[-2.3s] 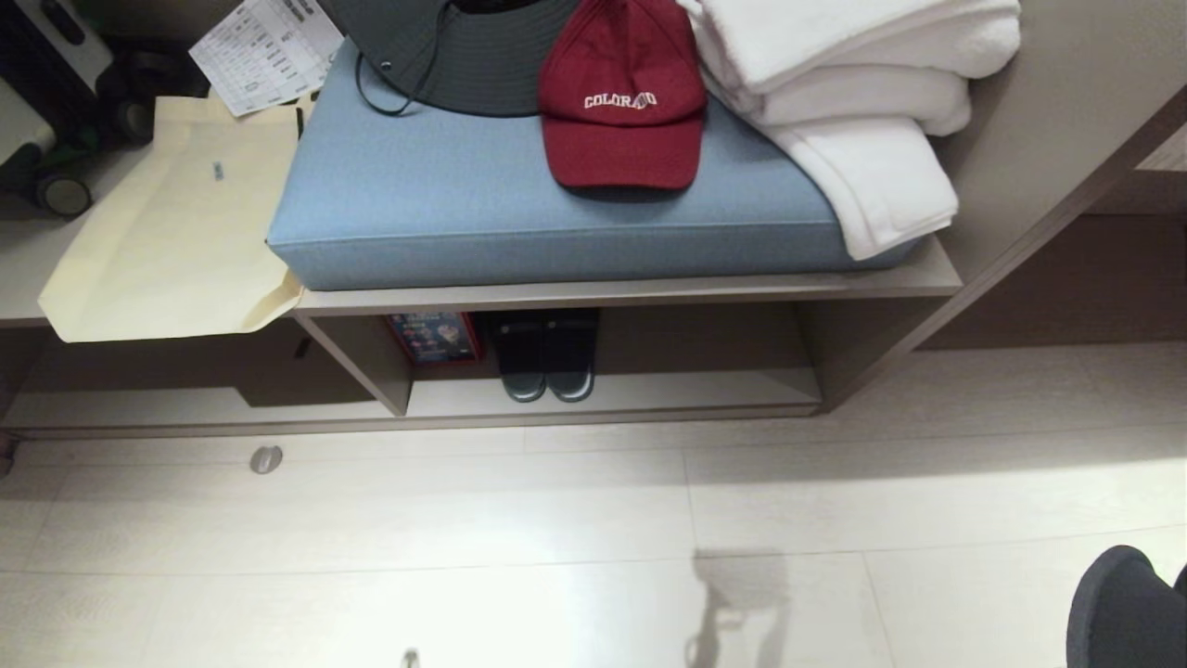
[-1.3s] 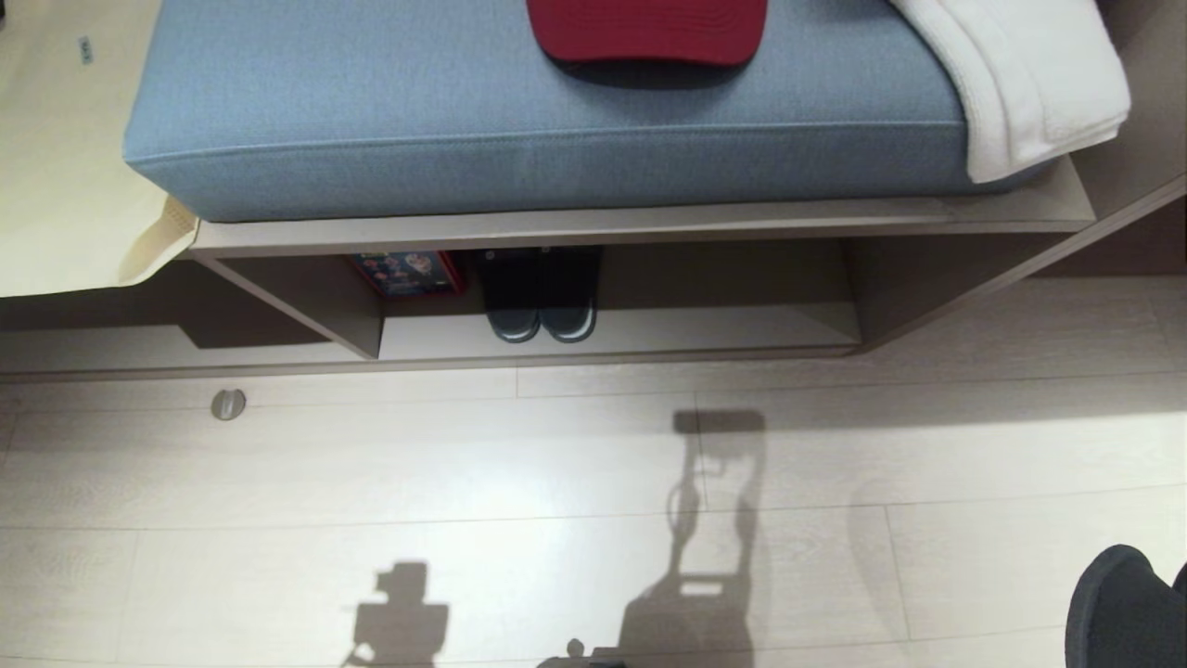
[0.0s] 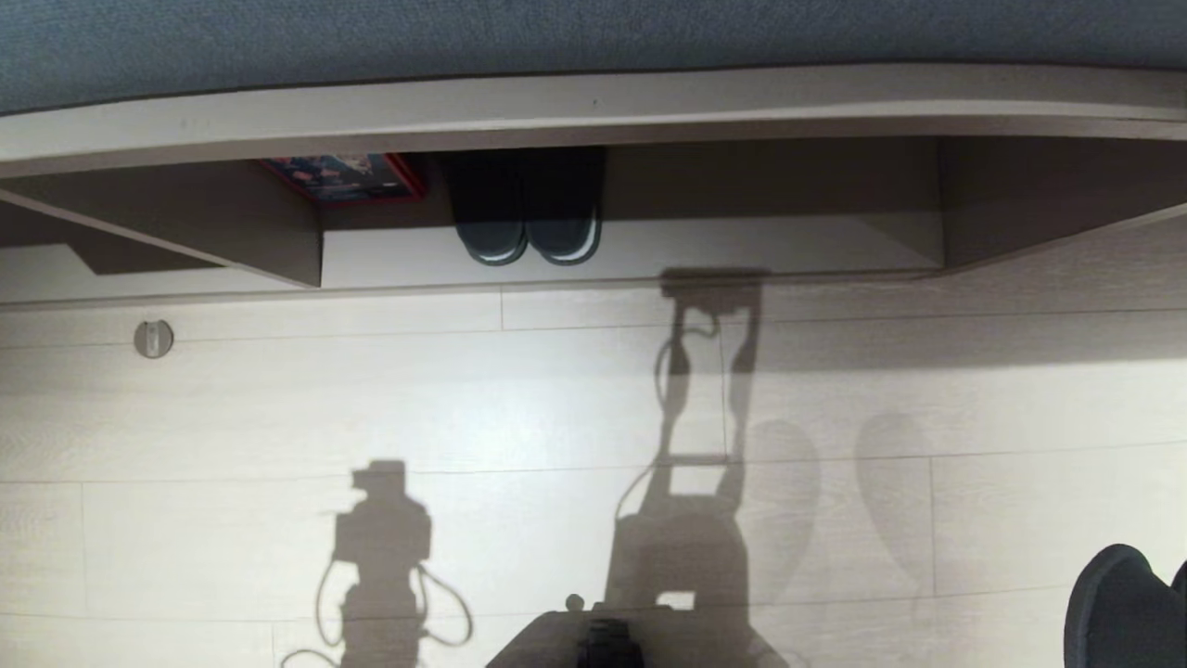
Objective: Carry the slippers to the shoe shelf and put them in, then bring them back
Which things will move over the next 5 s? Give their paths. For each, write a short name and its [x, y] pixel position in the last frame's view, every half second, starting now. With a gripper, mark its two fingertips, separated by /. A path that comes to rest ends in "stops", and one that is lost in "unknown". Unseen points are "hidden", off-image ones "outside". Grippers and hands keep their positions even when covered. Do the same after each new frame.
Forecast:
dark fabric slipper: [1148, 640] [1147, 639] [1141, 600] [1124, 463] [1076, 369] [986, 341] [930, 254] [908, 156] [891, 125] [879, 113] [858, 114]
dark fabric slipper: [1183, 583] [1183, 580] [1180, 536] [1175, 386] [1149, 300] [1091, 309] [1049, 238] [1016, 147] [990, 120] [975, 111] [975, 111]
robot's right gripper: outside outside outside outside [1059, 303]/[1063, 302] [980, 292]/[984, 291] [972, 184]/[976, 184] [949, 105]/[954, 105] [935, 74]/[939, 74] [933, 63]/[937, 64] [905, 62]/[964, 69]

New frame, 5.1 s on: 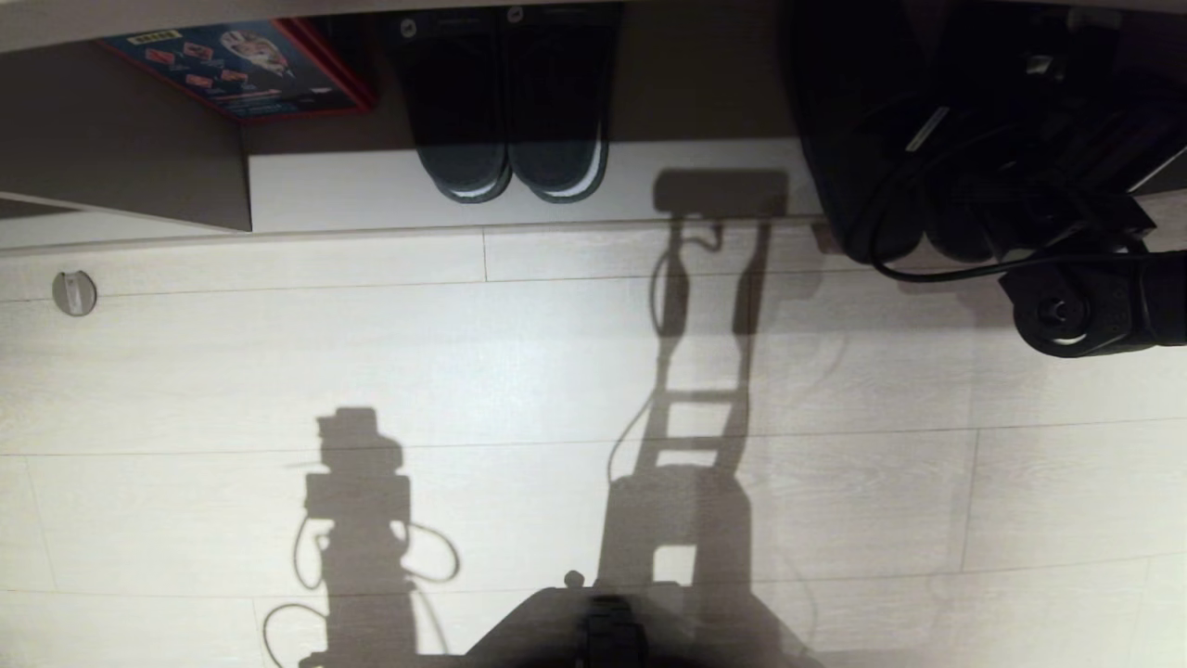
dark fabric slipper: [976, 111] [978, 112] [981, 113] [983, 113] [982, 113] [981, 113] [969, 111] [956, 112] stops
robot's right gripper: [900, 64]/[968, 72] [896, 80]/[986, 86] [891, 116]/[989, 120] [935, 146]/[1048, 141] [973, 138]/[1095, 132] [982, 106]/[1117, 87] [979, 76]/[1123, 45] [913, 126]/[1039, 88] [923, 136]/[1053, 91] [950, 178]/[1080, 148] [1049, 251]/[1108, 235]

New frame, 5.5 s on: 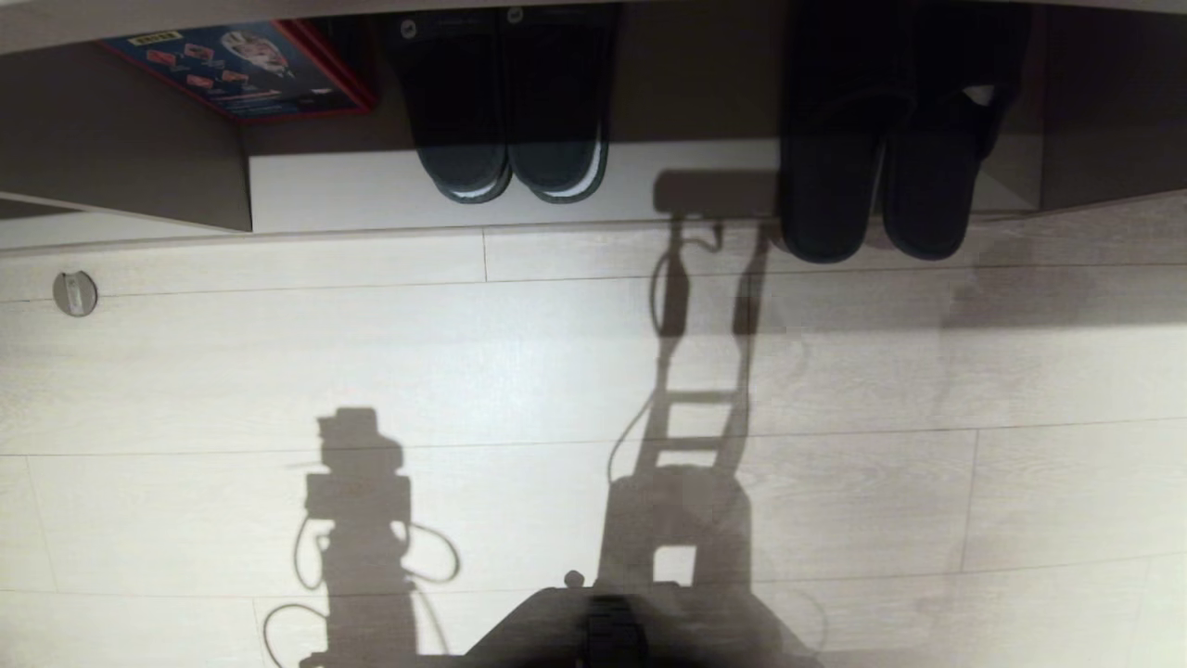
robot's right gripper: outside outside outside outside outside outside [1012, 213]/[1045, 206] [899, 166]/[984, 153] [866, 131]/[969, 120] [845, 83]/[952, 79] [860, 63]/[904, 62]

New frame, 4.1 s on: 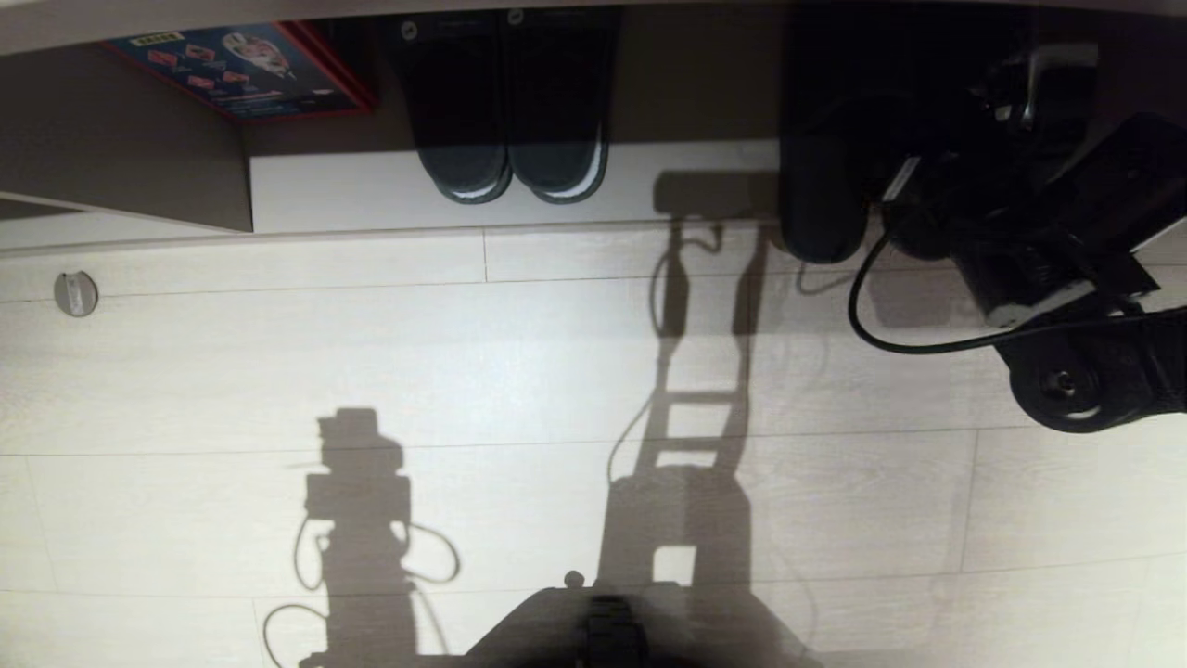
dark fabric slipper: [840, 115] [841, 112] [840, 117] [868, 180] [981, 311] [1125, 418] [1136, 546] [1115, 637] [1108, 644] stops
dark fabric slipper: [951, 115] [942, 114] [936, 116] [972, 168] [1082, 263] hidden hidden [1179, 581] [1177, 592] [1176, 603] [1176, 603]
robot's right gripper: [865, 103]/[971, 95] [846, 72]/[933, 71] [873, 71]/[883, 70] [884, 117]/[888, 117] [978, 229]/[983, 228] outside outside outside outside stops

